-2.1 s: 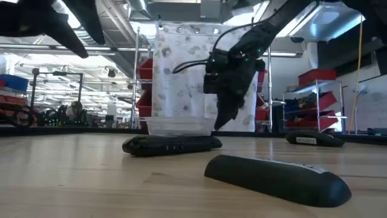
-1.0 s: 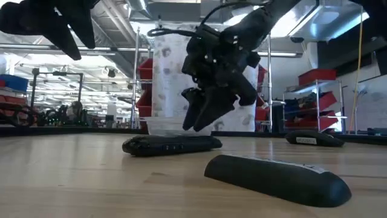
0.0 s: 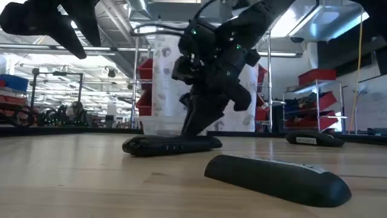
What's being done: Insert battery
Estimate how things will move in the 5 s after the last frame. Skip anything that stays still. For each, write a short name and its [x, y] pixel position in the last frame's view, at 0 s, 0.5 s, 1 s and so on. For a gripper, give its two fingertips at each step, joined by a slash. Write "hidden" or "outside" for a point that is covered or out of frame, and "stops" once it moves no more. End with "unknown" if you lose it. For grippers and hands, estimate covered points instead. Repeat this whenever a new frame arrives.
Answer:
silver and black battery: hidden hidden hidden hidden hidden hidden hidden hidden [166, 98] [153, 52] [154, 79]
left gripper: [83, 58]/[98, 46] [93, 76]/[107, 64] [103, 93]/[115, 81] [139, 99]/[147, 88] [161, 130]/[172, 125] [169, 140]/[176, 137] [165, 140]/[169, 137] [162, 130]/[166, 127] [160, 104]/[163, 101] [144, 55]/[149, 45] [145, 81]/[152, 71]
right gripper: [182, 136]/[186, 138] [188, 84]/[192, 86] [193, 31]/[197, 33] outside [249, 18]/[253, 19] [262, 21]/[266, 21] [262, 19]/[266, 20] [261, 19]/[264, 20] [257, 18]/[260, 19] [252, 65]/[256, 67] [229, 114]/[234, 116]

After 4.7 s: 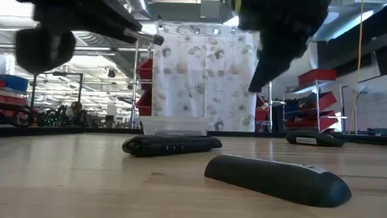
silver and black battery: [144, 36] [160, 107] [132, 125] [138, 107] [165, 96] [179, 111] [183, 125] [182, 132] stops
left gripper: [134, 41]/[140, 28] [153, 107]/[160, 100] [125, 127]/[132, 121] [129, 106]/[135, 103] [154, 95]/[159, 92] [168, 110]/[173, 108] [172, 124]/[177, 122] [171, 132]/[176, 130] [179, 134]/[184, 132] [179, 126]/[183, 124] [175, 129]/[180, 128]
right gripper: [249, 90]/[254, 92] [216, 130]/[221, 133] [234, 144]/[240, 147] [247, 122]/[253, 125] [246, 98]/[251, 101] [242, 96]/[247, 99] [241, 96]/[246, 100] [239, 94]/[244, 98] stops

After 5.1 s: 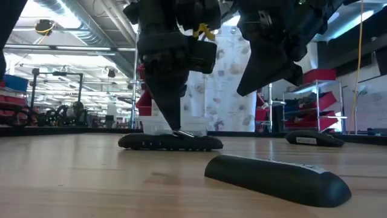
clear plastic container with batteries: [174, 127] [174, 127] [174, 127] [174, 127] [174, 127] [174, 127] [174, 127] [173, 125] [188, 101] [196, 91] [197, 94]
left gripper: [175, 131]/[179, 130] [180, 137]/[185, 136] [178, 128]/[182, 127] [157, 67]/[160, 66] [149, 64]/[153, 62] [155, 97]/[159, 93] [154, 123]/[162, 120] [156, 128]/[164, 124] [174, 97]/[179, 95] [183, 84]/[186, 81] [183, 85]/[186, 83]
right gripper: [237, 93]/[242, 96] [237, 93]/[242, 97] [235, 91]/[241, 95] [222, 56]/[226, 59] [211, 50]/[214, 54] [205, 52]/[210, 59] [205, 52]/[210, 60] [204, 65]/[210, 71] [197, 61]/[202, 67] [204, 57]/[209, 62] [206, 71]/[211, 75]

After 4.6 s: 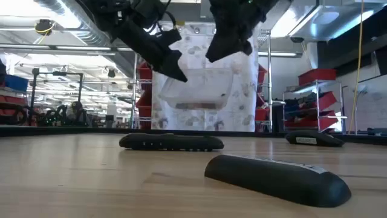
clear plastic container with batteries: [197, 90] [197, 95] [196, 100] [196, 105] [196, 108] [203, 118] stops
left gripper: [184, 82]/[187, 80] [183, 86]/[186, 83] [182, 89]/[185, 87] [181, 92]/[185, 90] [181, 94]/[185, 92] [183, 101]/[187, 98] [183, 102]/[187, 99] [183, 101]/[187, 97] [182, 101]/[186, 98] stops
right gripper: [206, 57]/[211, 62] [206, 75]/[211, 78] [206, 92]/[211, 95] [206, 108]/[212, 109] [210, 113]/[221, 114] [218, 129]/[230, 130] [216, 130]/[230, 131] [215, 127]/[226, 128] [209, 121]/[216, 123] [211, 128]/[220, 130] [212, 130]/[225, 132]

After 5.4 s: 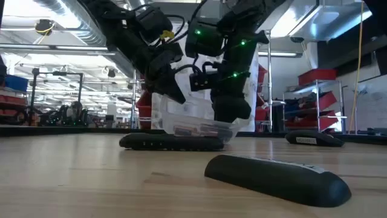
left gripper: [181, 104]/[185, 101] [181, 104]/[185, 101] [178, 105]/[182, 102] [177, 106]/[180, 103] [178, 106]/[182, 103] [176, 107]/[179, 104] [173, 107]/[177, 104] stops
right gripper: [215, 131]/[227, 133] [214, 131]/[222, 133] [212, 123]/[219, 124] [211, 129]/[219, 131] [212, 133]/[222, 134] [208, 132]/[220, 134] [203, 131]/[213, 133] [200, 129]/[208, 131] [197, 128]/[203, 129] [194, 126]/[199, 127] [200, 127]/[206, 129]

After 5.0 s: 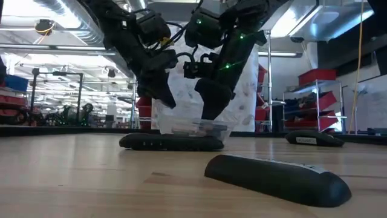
clear plastic container with batteries: [196, 122] [202, 117] [202, 117] [202, 117] [202, 117] [200, 119] [197, 121] [190, 124] [193, 124] stops
left gripper: [171, 108]/[175, 105] [180, 102]/[183, 99] [180, 102]/[183, 99] [180, 102]/[184, 99] [180, 102]/[184, 99] [177, 104]/[181, 101] [175, 107]/[179, 104] [164, 114]/[169, 111] [168, 111]/[172, 108] [170, 110]/[174, 107] [171, 109]/[175, 106]
right gripper: [200, 127]/[206, 129] [199, 119]/[205, 120] [193, 104]/[198, 106] [186, 90]/[190, 91] [180, 75]/[183, 77] [187, 87]/[190, 88] [195, 98]/[198, 100] [188, 107]/[192, 110] [189, 129]/[195, 131] stops

